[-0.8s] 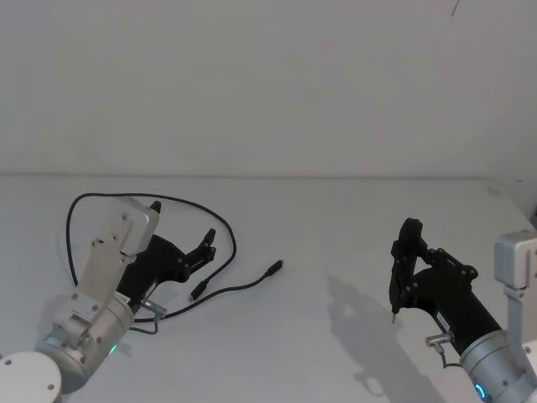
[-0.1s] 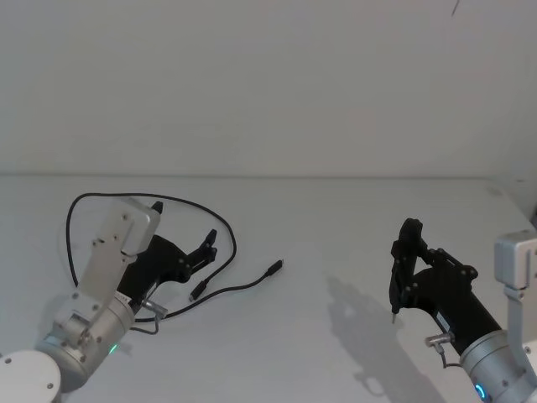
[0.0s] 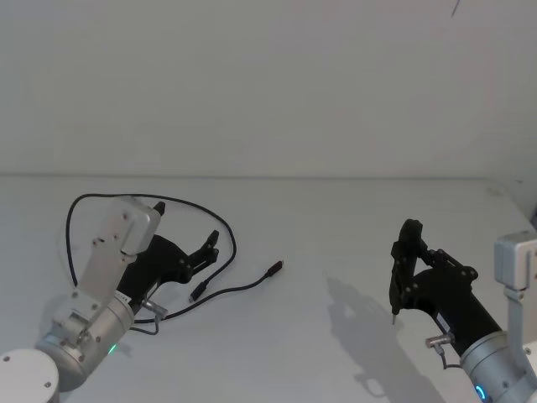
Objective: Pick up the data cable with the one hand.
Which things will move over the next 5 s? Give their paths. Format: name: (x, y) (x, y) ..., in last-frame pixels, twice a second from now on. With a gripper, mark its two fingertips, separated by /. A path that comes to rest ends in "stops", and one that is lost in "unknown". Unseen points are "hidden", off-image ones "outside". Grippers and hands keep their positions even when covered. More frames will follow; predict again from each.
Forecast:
robot's left gripper: (164, 204)/(216, 234) (183, 202)/(229, 236) (201, 222)/(239, 259) (210, 248)/(242, 285) (211, 250)/(241, 286) (212, 266)/(241, 302) (209, 272)/(238, 307) (218, 278)/(235, 300) (230, 297)/(235, 303) (231, 275)/(233, 277) (239, 264)/(241, 267)

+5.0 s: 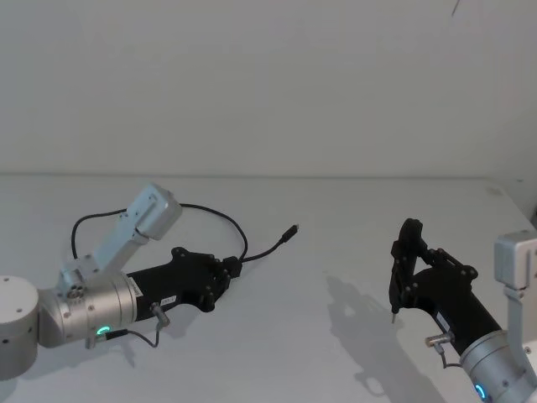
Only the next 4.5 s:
black data cable: (174, 251) (180, 253) (182, 254) stops
black pen-shaped probe: (401, 269) (399, 260) (368, 216) (349, 182) (351, 162) (343, 172) (336, 181) (328, 188) (324, 183) (324, 179)
robot's right gripper: (398, 250)/(414, 246) (396, 240)/(412, 236) (368, 194)/(385, 191) (353, 156)/(369, 154) (355, 136)/(371, 136) (346, 145)/(362, 146) (341, 157)/(357, 157) (329, 163)/(345, 162) (326, 158)/(342, 157) (326, 153)/(342, 152)

